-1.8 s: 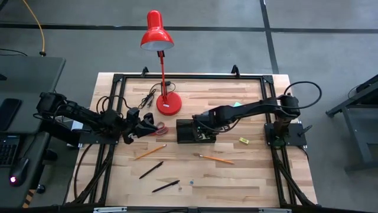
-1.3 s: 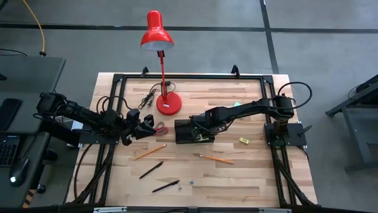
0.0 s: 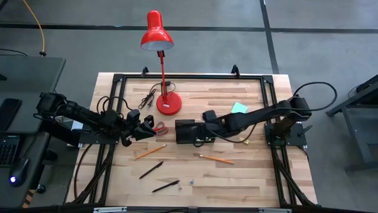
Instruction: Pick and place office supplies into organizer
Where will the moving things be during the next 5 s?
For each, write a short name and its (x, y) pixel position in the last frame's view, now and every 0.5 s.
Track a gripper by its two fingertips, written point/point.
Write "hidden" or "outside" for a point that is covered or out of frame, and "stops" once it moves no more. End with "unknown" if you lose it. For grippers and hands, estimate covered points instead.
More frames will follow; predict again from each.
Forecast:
robot's left gripper: (156, 134)/(154, 135) (156, 134)/(153, 136) (155, 134)/(153, 136) (156, 132)/(154, 133) (159, 122)/(157, 124) (159, 120)/(158, 121) (159, 120)/(158, 121) (160, 120)/(159, 121) (161, 122)/(159, 123) stops
robot's right gripper: (196, 130)/(203, 129) (182, 135)/(186, 135) (199, 124)/(199, 124) (229, 110)/(229, 112) (236, 110)/(237, 113) (242, 114)/(244, 117) (244, 114)/(247, 117) (242, 115)/(245, 118) (241, 115)/(244, 117) (242, 115)/(245, 117) (241, 115)/(241, 115)

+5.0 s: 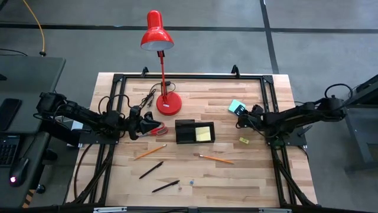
teal sticky note pad: (237, 107) (235, 107) (228, 106) (222, 106) (221, 120) (220, 129) hidden hidden (245, 135) stops
small yellow eraser: (244, 141) (244, 141) (244, 141) (244, 141) hidden hidden hidden hidden (250, 146) stops
robot's left gripper: (161, 124)/(159, 125) (162, 124)/(160, 126) (162, 125)/(160, 127) (161, 126)/(160, 127) (162, 126)/(160, 127) (161, 128)/(160, 129) (161, 129)/(160, 130) (162, 130)/(160, 131) stops
robot's right gripper: (241, 115)/(241, 115) (240, 114)/(240, 114) (233, 109)/(233, 109) (226, 102)/(226, 102) (221, 106)/(221, 106) (217, 119)/(217, 119) (229, 131)/(230, 131) (234, 142)/(244, 138) (232, 143)/(241, 139) (234, 139)/(242, 134) (234, 136)/(242, 130)

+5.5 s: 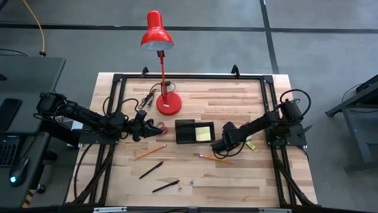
teal sticky note pad: (245, 135) (247, 134) (251, 133) (253, 132) (251, 133) (245, 135) stops
robot's left gripper: (163, 132)/(162, 133) (163, 131)/(162, 132) (163, 132)/(162, 132) (163, 132)/(162, 133) (163, 132)/(162, 133) (163, 133)/(162, 134) (163, 133)/(162, 134) (163, 135)/(162, 136) (163, 135)/(162, 136) (174, 131)/(174, 133) (181, 134)/(181, 137)
robot's right gripper: (237, 137)/(245, 131) (240, 136)/(247, 130) (245, 134)/(250, 128) (247, 133)/(248, 132) (243, 136)/(243, 136) (238, 136)/(238, 136) (236, 136)/(236, 136) (233, 143)/(233, 143) (246, 139)/(247, 139) (246, 133)/(254, 134) (244, 130)/(252, 133)

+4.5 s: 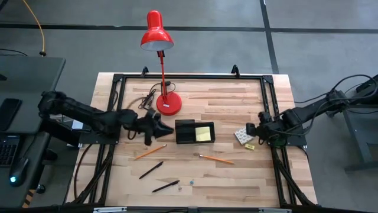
teal sticky note pad: (244, 135) (244, 135) (245, 136) (245, 136) (245, 136) (245, 136) (246, 137) (247, 137) (245, 133) hidden (219, 120)
robot's left gripper: (174, 131)/(174, 133) (181, 134)/(181, 137) (179, 142)/(178, 144) (179, 142)/(177, 145) (179, 142)/(177, 145) (178, 143)/(177, 146) (178, 143)/(177, 146) (177, 144)/(176, 147) (177, 144)/(176, 146) (178, 143)/(177, 145) (184, 133)/(183, 136)
robot's right gripper: (246, 133)/(254, 134) (244, 130)/(252, 133) (239, 135)/(249, 137) (234, 135)/(246, 136) (236, 137)/(250, 136) (238, 140)/(251, 136) (240, 141)/(250, 137) (244, 140)/(249, 138) (246, 136)/(247, 135) (236, 129)/(237, 128) (216, 120)/(216, 119)

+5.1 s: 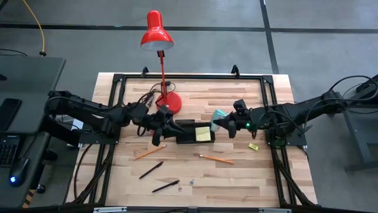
teal sticky note pad: (219, 120) (211, 134) (197, 144) (192, 143) (191, 140) (190, 139) (186, 143) (186, 141) (187, 141) (187, 139) (187, 138)
robot's left gripper: (185, 131)/(184, 133) (184, 132)/(181, 135) (186, 140)/(180, 145) (185, 141)/(181, 145) (186, 140)/(183, 143) (187, 142)/(187, 142) (181, 145)/(181, 146) (181, 142)/(180, 143) stops
robot's right gripper: (214, 121)/(214, 121) (206, 136)/(206, 135) (191, 147)/(191, 147) (188, 145)/(188, 145) (186, 138)/(186, 138) (186, 141)/(186, 140) (201, 155)/(203, 151) (199, 137)/(203, 135) (192, 136)/(197, 134) (190, 144)/(195, 141) (190, 144)/(195, 140)

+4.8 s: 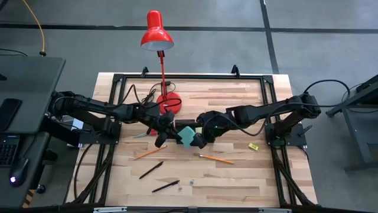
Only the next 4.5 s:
teal sticky note pad: (187, 137) (187, 140) (185, 141) (184, 141) (179, 147) (180, 149) (182, 146) (185, 143) (193, 139) (201, 135)
robot's left gripper: (181, 138)/(181, 139) (180, 140)/(180, 140) (179, 142)/(179, 142) (177, 142)/(177, 143) (172, 144)/(172, 144) (173, 147)/(173, 148) (174, 146)/(174, 146) (178, 143)/(178, 143) (179, 141)/(178, 142) (174, 142)/(171, 148)
robot's right gripper: (190, 144)/(195, 140) (190, 141)/(195, 137) (191, 146)/(192, 146) (191, 148)/(191, 148) (195, 154)/(198, 149) (186, 142)/(191, 136) (184, 140)/(190, 134) (184, 140)/(189, 134) (188, 138)/(188, 138) (204, 133)/(204, 133)

